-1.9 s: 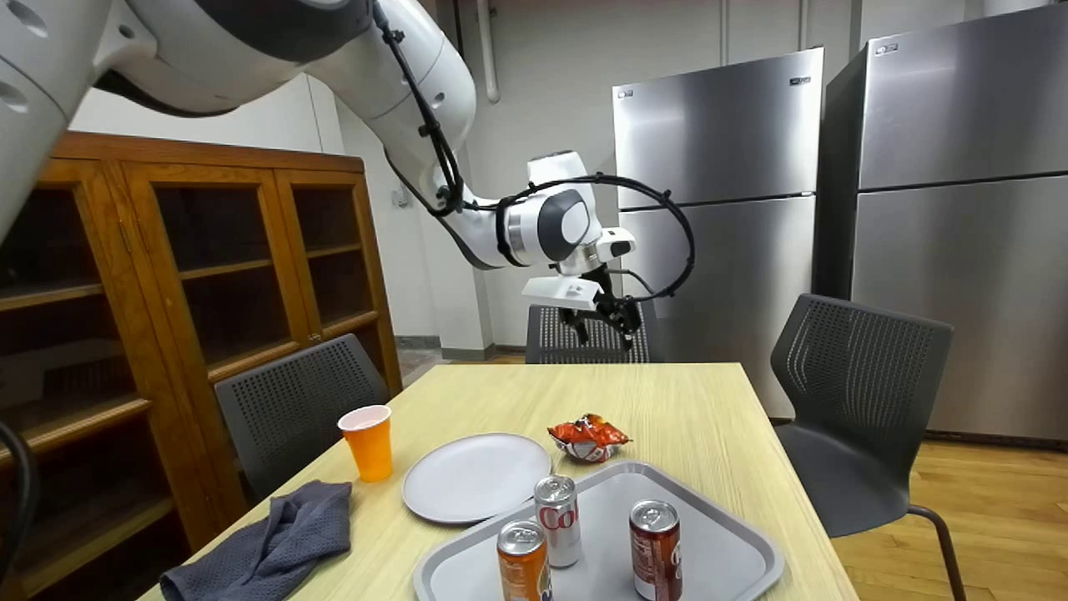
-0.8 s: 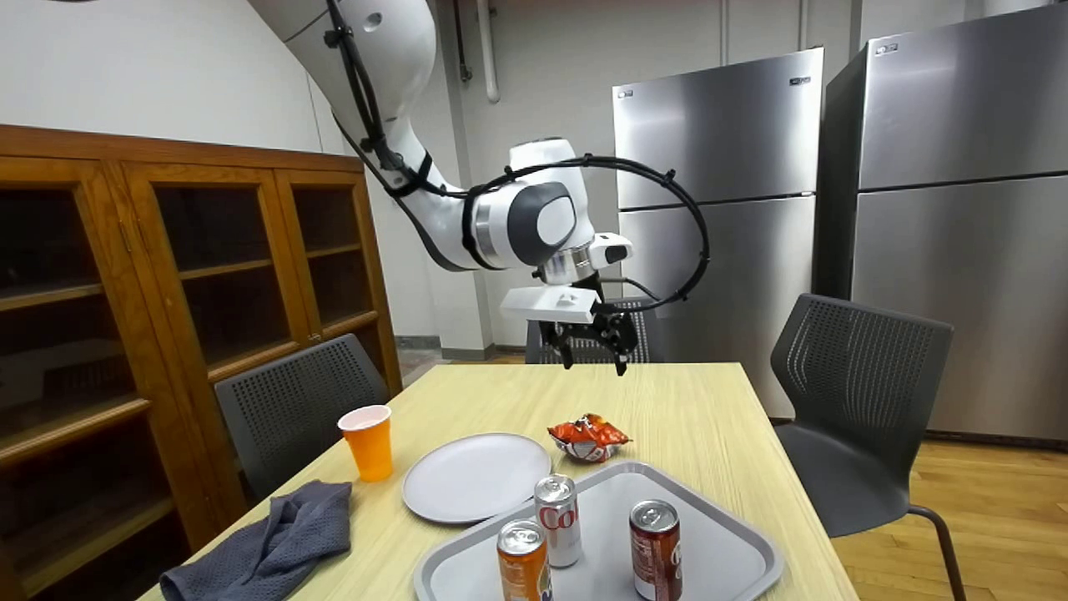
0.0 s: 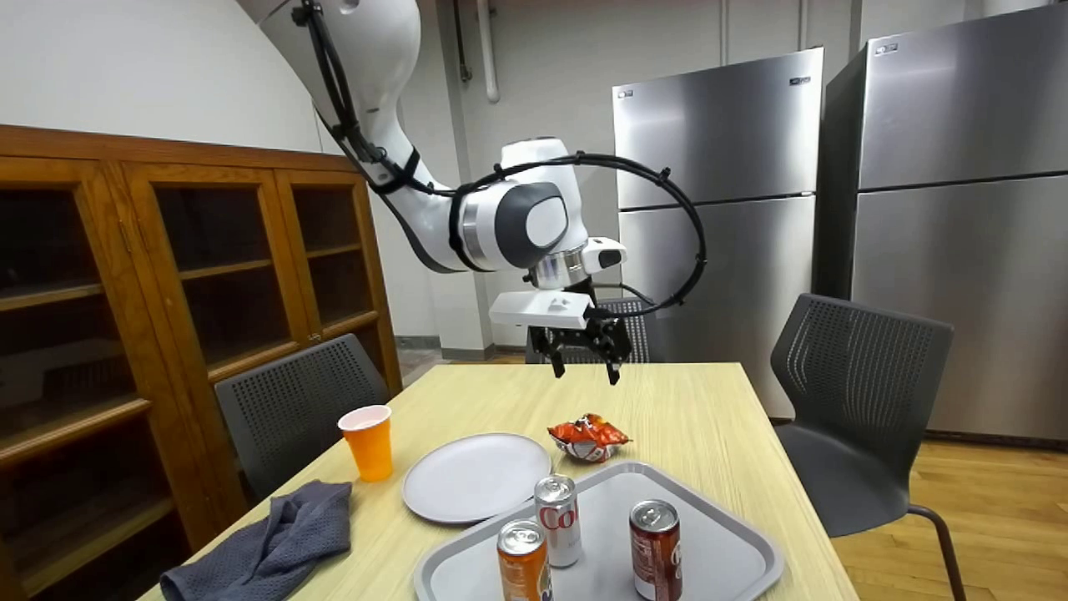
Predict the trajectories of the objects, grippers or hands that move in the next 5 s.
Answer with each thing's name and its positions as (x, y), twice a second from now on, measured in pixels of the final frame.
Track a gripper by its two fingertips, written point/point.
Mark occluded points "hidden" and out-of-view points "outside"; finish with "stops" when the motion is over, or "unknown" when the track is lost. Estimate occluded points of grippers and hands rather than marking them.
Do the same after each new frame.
gripper: (615, 380)/(563, 377) (611, 387)/(559, 383) (598, 393)/(542, 388) (587, 415)/(529, 409) (587, 440)/(528, 431) (585, 470)/(525, 459) (588, 484)/(528, 473) (590, 491)/(532, 480) (586, 499)/(527, 489) stops

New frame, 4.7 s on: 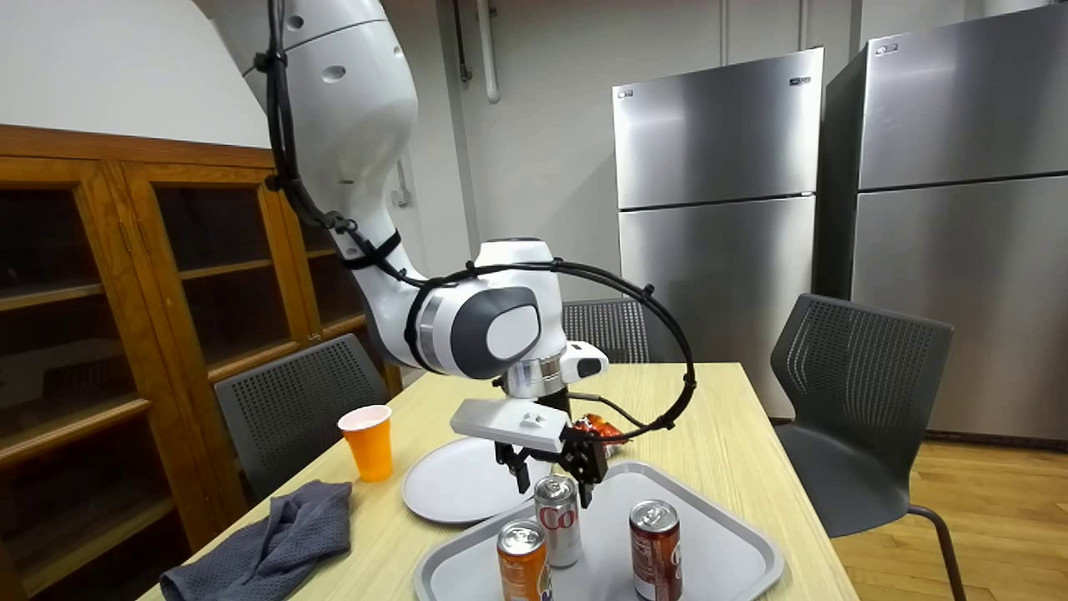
silver Diet Coke can: (559, 521) (559, 521) (559, 521) (559, 521) (559, 521) (558, 521) (555, 519) (539, 493) (519, 467) (504, 453) (488, 440)
gripper: (585, 502)/(527, 491) (585, 502)/(527, 491) (585, 502)/(527, 491) (585, 502)/(527, 491) (585, 506)/(526, 496) (581, 513)/(529, 503) (575, 515)/(536, 508) (561, 491)/(523, 486) (526, 448)/(489, 448) (504, 432)/(468, 434) (502, 427)/(468, 432)

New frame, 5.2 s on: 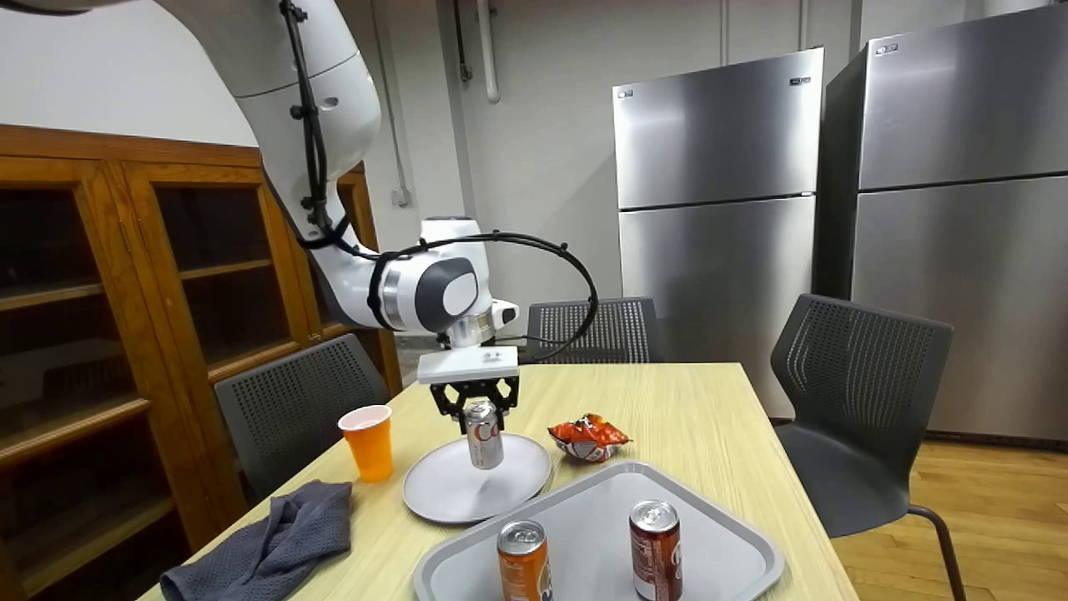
silver Diet Coke can: (482, 434) (473, 432) (465, 434) (461, 438) stops
gripper: (501, 426)/(467, 431) (491, 424)/(459, 431) (481, 427)/(450, 432) (477, 428)/(446, 433) (479, 425)/(439, 431) (484, 406)/(438, 414) (494, 388)/(447, 394) (514, 399)/(463, 404) (515, 405)/(462, 410) (514, 405)/(461, 406) (519, 394)/(465, 389)

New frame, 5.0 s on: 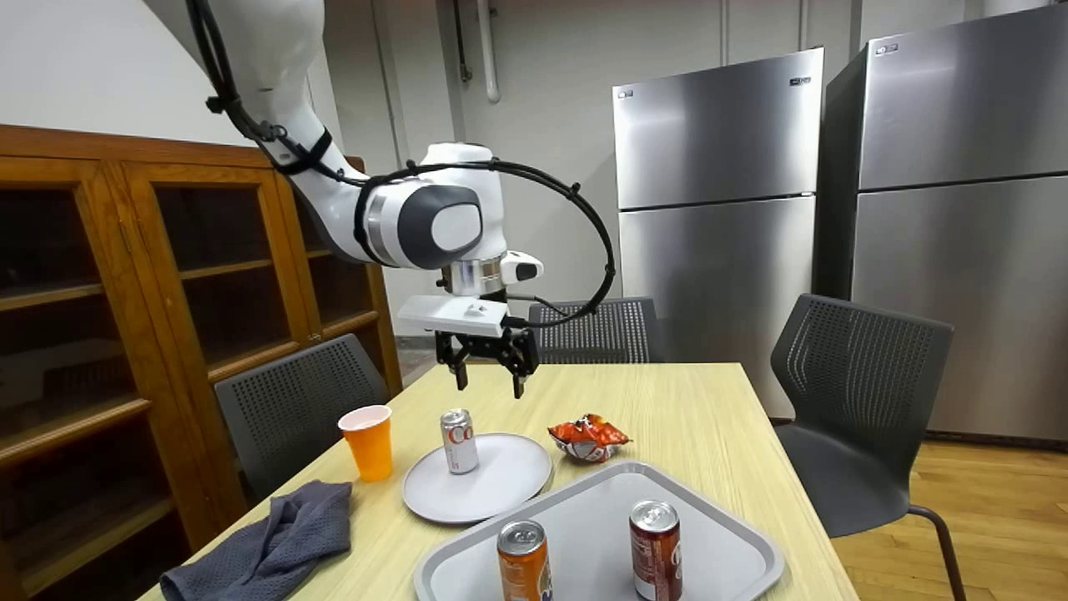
gripper: (519, 394)/(465, 389) (528, 404)/(472, 397) (522, 437)/(465, 426) (535, 467)/(477, 451) (541, 499)/(482, 479) (547, 524)/(489, 501) (551, 546)/(494, 521) (549, 565)/(491, 537) (552, 564)/(494, 537) (546, 565)/(503, 544) (543, 564)/(506, 545)

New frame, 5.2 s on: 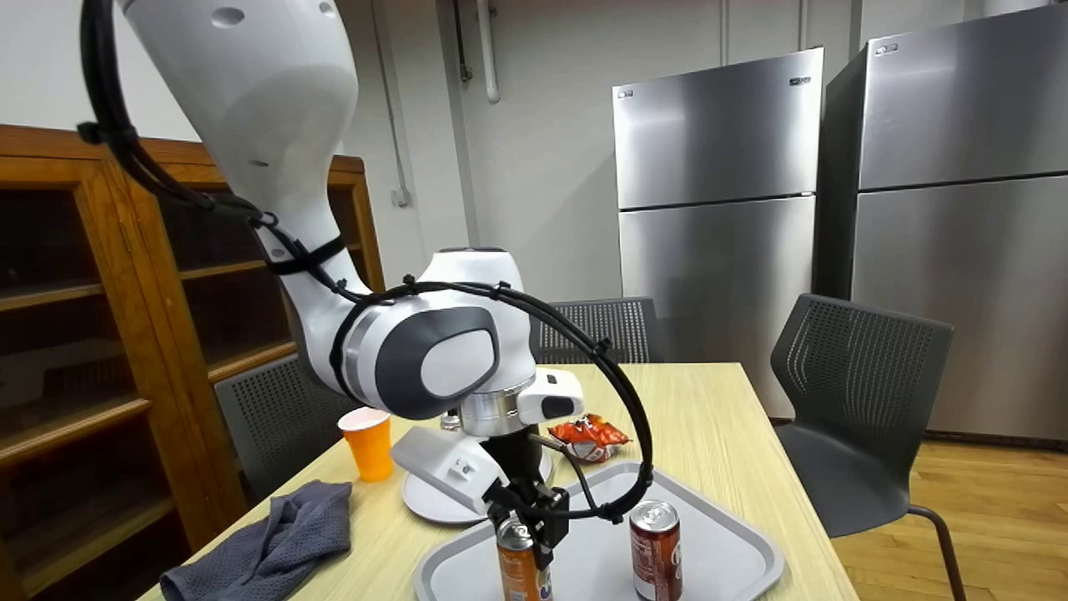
orange soda can: (526, 566) (531, 523) (516, 479) (488, 449) (460, 436) (444, 448) (448, 461) (449, 467) (451, 472) stops
gripper: (544, 561)/(507, 542) (550, 516)/(513, 499) (533, 471)/(498, 458) (507, 435)/(474, 426) (475, 427)/(444, 419) (458, 436)/(427, 430) (465, 448)/(433, 445) (466, 454)/(434, 452) (467, 458)/(435, 456) (470, 456)/(430, 454) (474, 438)/(426, 436)

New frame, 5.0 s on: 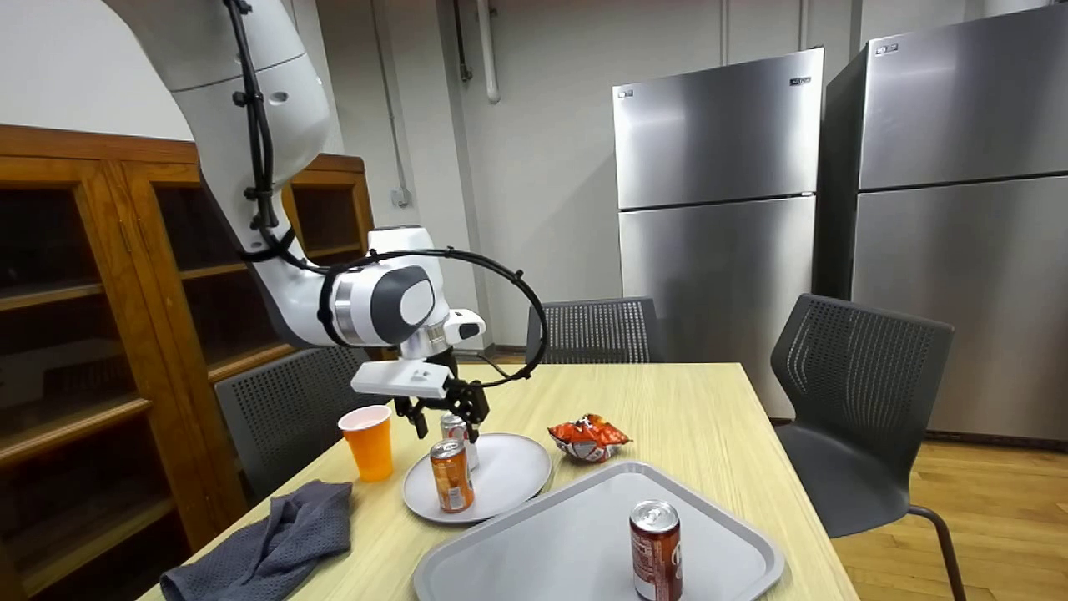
gripper: (474, 438)/(426, 436) (478, 409)/(429, 406) (496, 398)/(441, 397) (542, 404)/(482, 404) (547, 407)/(486, 407) (547, 407)/(486, 407) (571, 416)/(509, 414) (616, 436)/(550, 429) (651, 462)/(582, 452) (671, 490)/(600, 477) (687, 506)/(614, 493)

